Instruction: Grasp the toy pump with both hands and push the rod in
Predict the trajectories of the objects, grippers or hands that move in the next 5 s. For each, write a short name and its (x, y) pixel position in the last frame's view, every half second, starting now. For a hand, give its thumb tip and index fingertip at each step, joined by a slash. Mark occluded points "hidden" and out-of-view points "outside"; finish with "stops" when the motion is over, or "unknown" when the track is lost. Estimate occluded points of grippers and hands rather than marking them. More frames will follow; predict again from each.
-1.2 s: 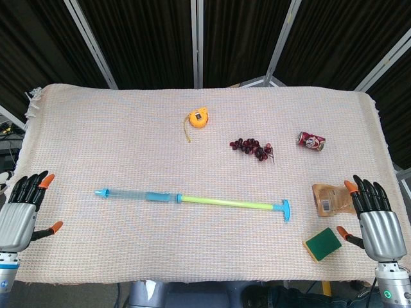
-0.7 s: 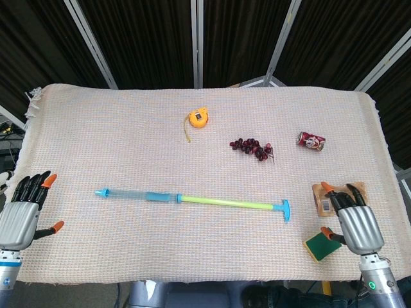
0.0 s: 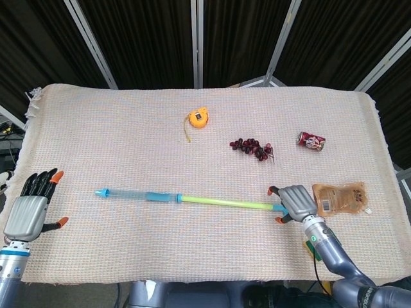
left robot hand: (67, 218)/(62, 171) (69, 218)/(65, 171) (69, 218)/(65, 172) (75, 215)/(73, 170) (93, 210)/(96, 172) (114, 207)/(120, 187) (118, 205)/(122, 189) (121, 201)/(123, 191) (127, 198)/(128, 188) (141, 197)/(143, 187) (153, 198)/(155, 187)
right robot hand: (276, 219)/(268, 194) (270, 218)/(265, 202) (272, 214)/(268, 203) (272, 212)/(270, 205) (272, 212)/(271, 205) (273, 211)/(271, 204) (273, 210)/(271, 203) (273, 209)/(271, 202) (268, 207)/(266, 200) (255, 204)/(254, 198) (244, 204)/(242, 197)

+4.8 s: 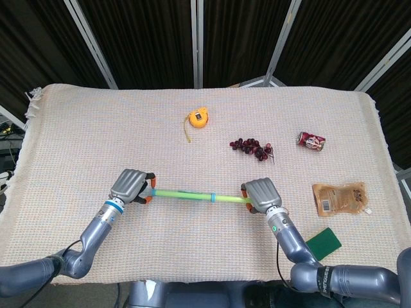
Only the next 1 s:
left robot hand: (151, 198)/(153, 187) (156, 198)/(158, 188) (155, 195)/(159, 181)
right robot hand: (247, 204)/(245, 197) (239, 205)/(236, 197) (237, 209)/(229, 181)

